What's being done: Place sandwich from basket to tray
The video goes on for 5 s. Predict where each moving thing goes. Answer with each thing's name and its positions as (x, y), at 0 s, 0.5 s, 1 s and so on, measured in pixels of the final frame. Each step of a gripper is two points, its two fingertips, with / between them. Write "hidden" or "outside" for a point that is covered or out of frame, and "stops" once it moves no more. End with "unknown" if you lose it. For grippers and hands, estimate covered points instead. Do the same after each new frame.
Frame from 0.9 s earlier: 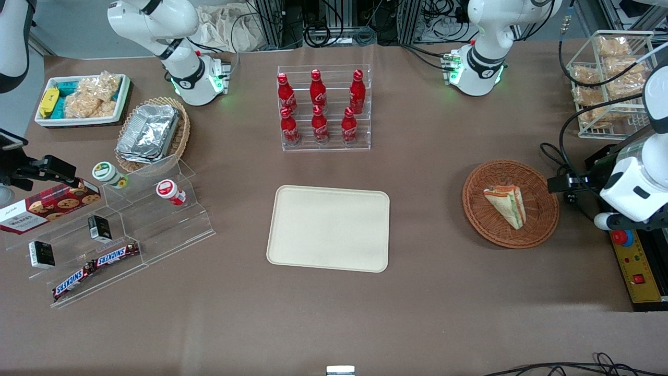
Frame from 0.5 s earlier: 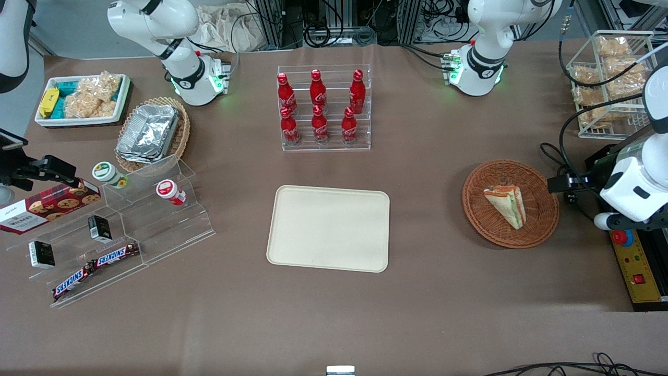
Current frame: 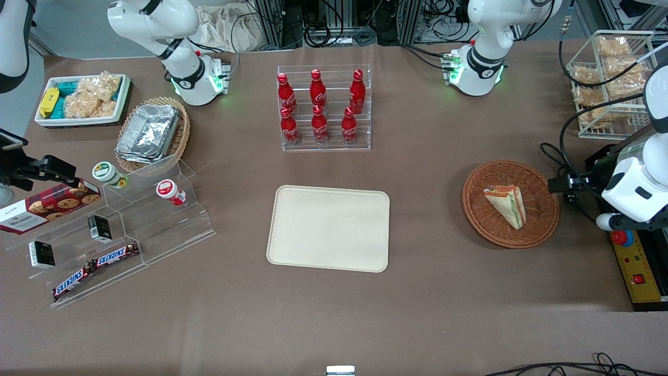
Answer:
wrapped triangular sandwich: (507, 204) (507, 204) (507, 204) (507, 204) (507, 204) (507, 204) (507, 204) (507, 204) (507, 202) (516, 195) (512, 191)
gripper: (551, 192)/(591, 188) (550, 192)/(590, 187) (542, 192)/(580, 187) (522, 200)/(556, 193) (513, 215)/(542, 201) (513, 221)/(538, 204) (510, 215)/(531, 197) (507, 211)/(526, 194) (504, 211)/(519, 197) (515, 201)/(521, 196) (508, 191)/(514, 188)

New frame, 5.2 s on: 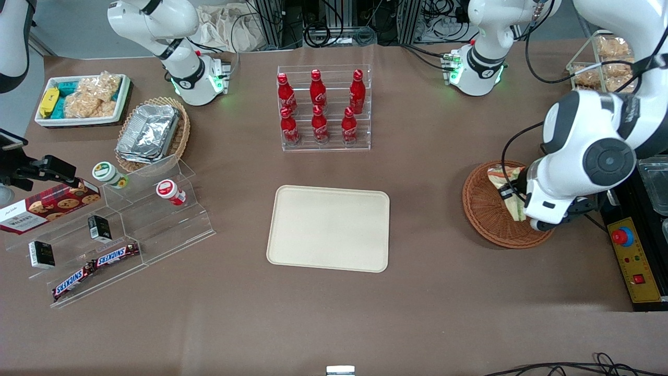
wrapped triangular sandwich: (509, 190) (464, 194) hidden hidden hidden hidden hidden (372, 225) stops
gripper: (510, 190)/(517, 187) (464, 195)/(472, 193) (412, 201)/(420, 201) (385, 219)/(393, 218) (370, 219)/(378, 219) (362, 222)/(383, 222) (366, 221)/(394, 220) (393, 226)/(425, 221) (460, 207)/(498, 205) (538, 181)/(581, 183) (548, 180)/(591, 180)

